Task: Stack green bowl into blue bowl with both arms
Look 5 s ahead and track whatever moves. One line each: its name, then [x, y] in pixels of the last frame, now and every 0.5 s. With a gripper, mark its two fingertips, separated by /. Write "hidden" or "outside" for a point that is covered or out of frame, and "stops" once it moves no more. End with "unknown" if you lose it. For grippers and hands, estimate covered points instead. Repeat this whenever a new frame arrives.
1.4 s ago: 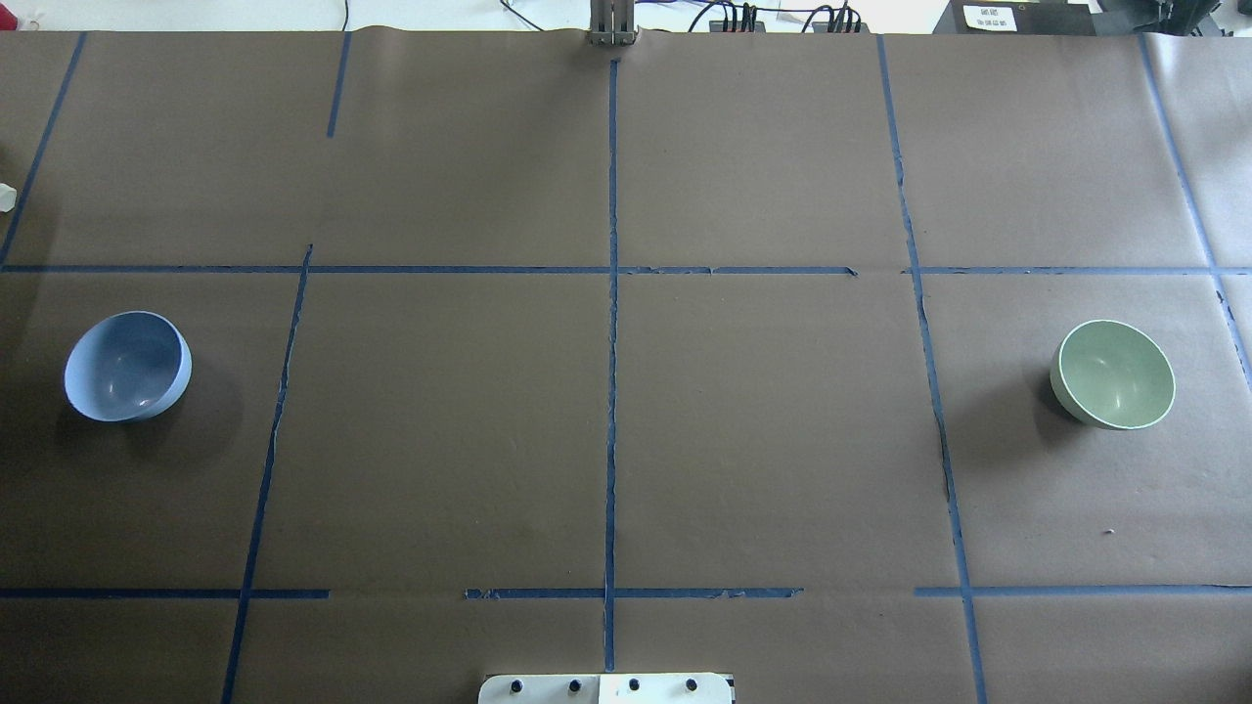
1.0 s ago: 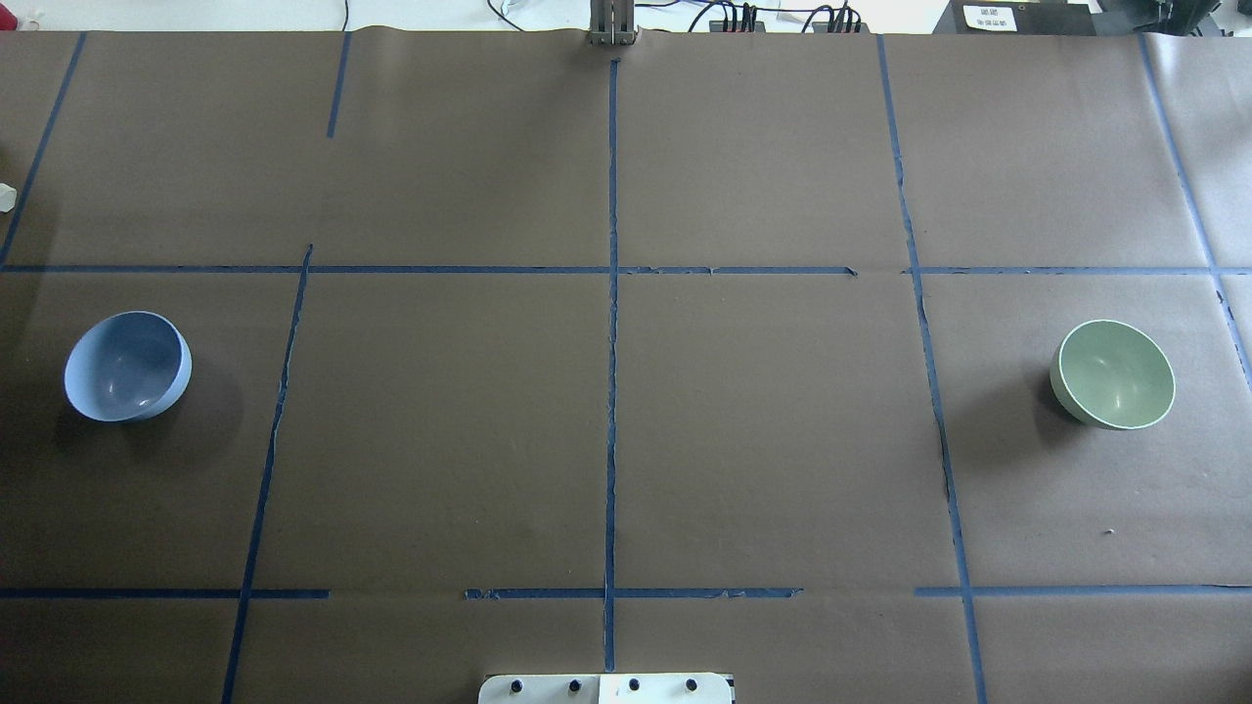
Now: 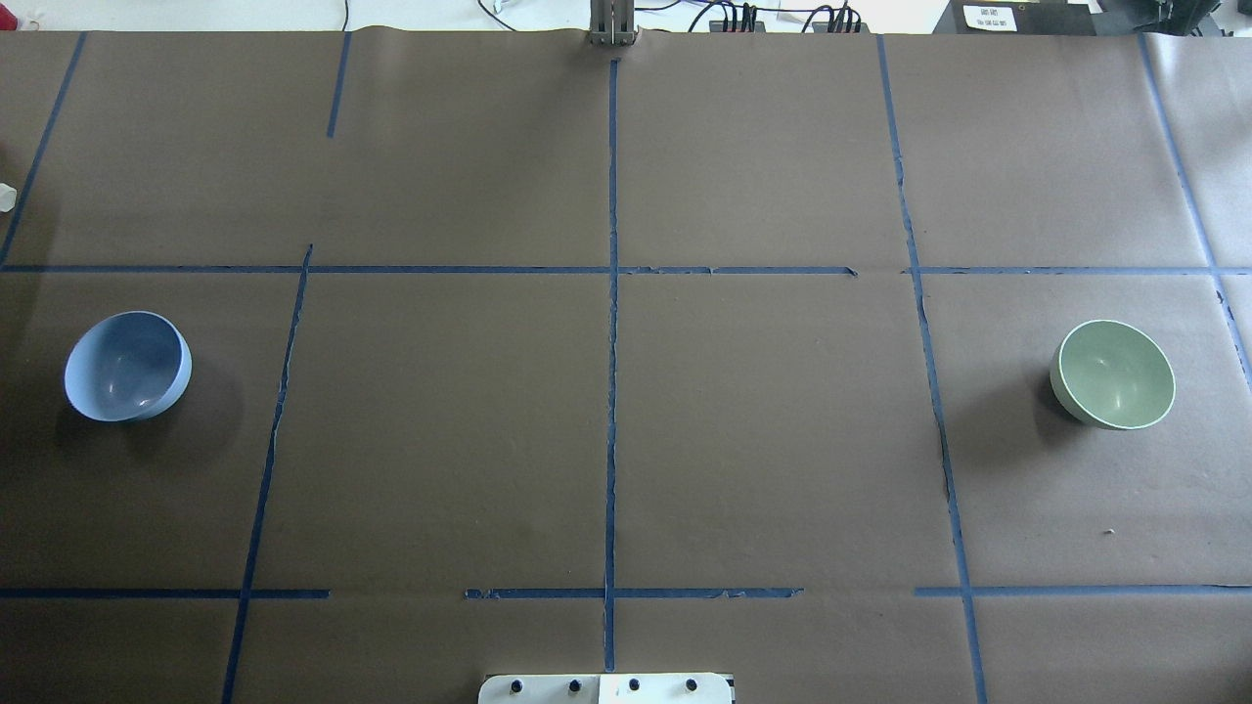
blue bowl: [127, 366] [127, 366] [127, 366] [127, 366] [127, 366] [127, 366] [131, 366] [160, 350] [253, 321] [458, 313] [578, 319]
robot's left gripper: outside outside outside outside outside/[43, 353] [33, 375]/[103, 367] [63, 375]/[105, 370] [95, 374]/[98, 373] [206, 320]/[209, 319] [429, 317]/[432, 315] [538, 354]/[541, 353]

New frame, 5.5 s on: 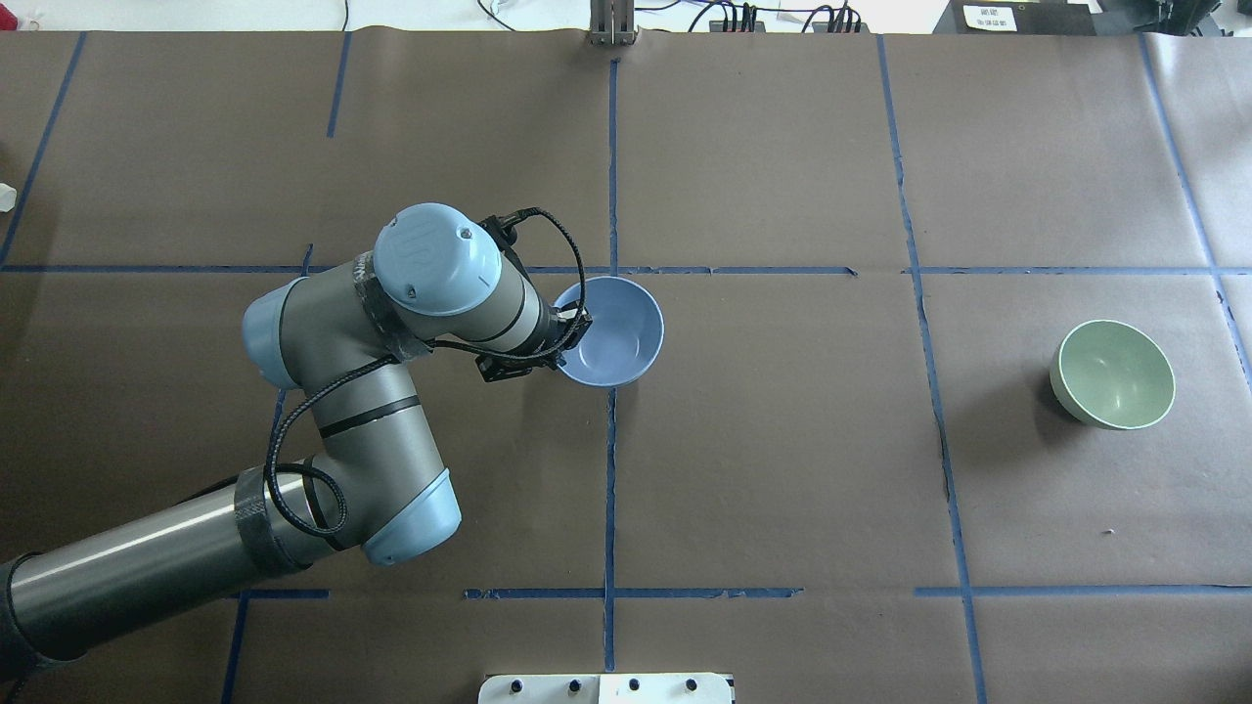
green bowl: [1113, 374] [1113, 374] [1113, 374] [1113, 374] [1113, 374] [1113, 374] [1113, 374] [1102, 359] [1050, 303] [914, 260] [740, 263]
robot's left gripper: [555, 362]/[558, 361] [561, 376]/[573, 370] [512, 358]/[568, 325] [401, 318]/[476, 274] [284, 303]/[373, 268] [213, 293]/[306, 267] [197, 298]/[290, 273] [170, 299]/[265, 277] [87, 318]/[185, 312] outside/[97, 325] outside/[26, 330]
robot's right gripper: outside outside outside outside [1161, 332]/[1227, 343] [1133, 362]/[1199, 371] [1138, 368]/[1176, 374] [1149, 368]/[1152, 368] [1097, 317]/[1100, 318] [968, 258]/[971, 259] [792, 278]/[796, 279]

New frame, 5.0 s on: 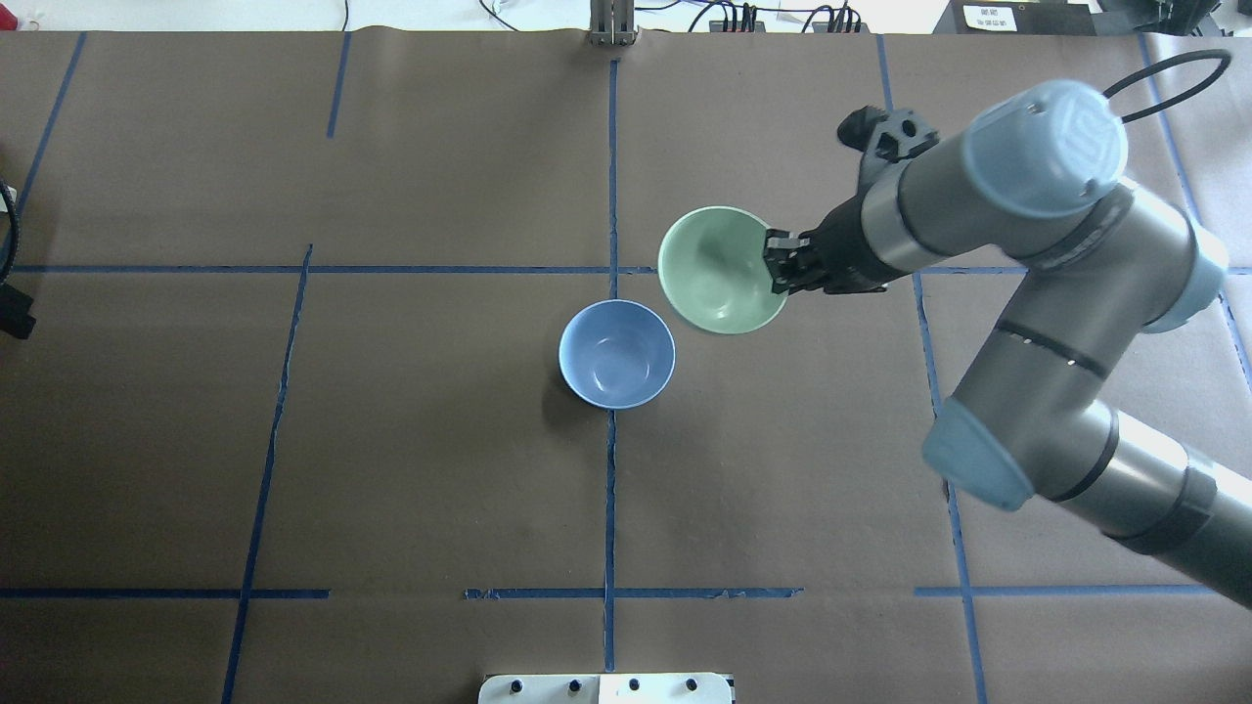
green bowl: [722, 270] [640, 342] [619, 348] [616, 339] [606, 328] [604, 332] [613, 345] stops
robot's left gripper: outside/[26, 327] outside/[45, 297] outside/[7, 288] outside outside outside outside outside outside outside outside
robot's right gripper: [780, 284]/[783, 285] [694, 352]/[698, 352] [675, 357]/[679, 358] [675, 351]/[678, 352] [654, 343]/[657, 345] [655, 342]/[661, 345] [638, 332]/[691, 353] [736, 282]/[811, 303] [1006, 256]/[1081, 250] [1240, 282]/outside outside

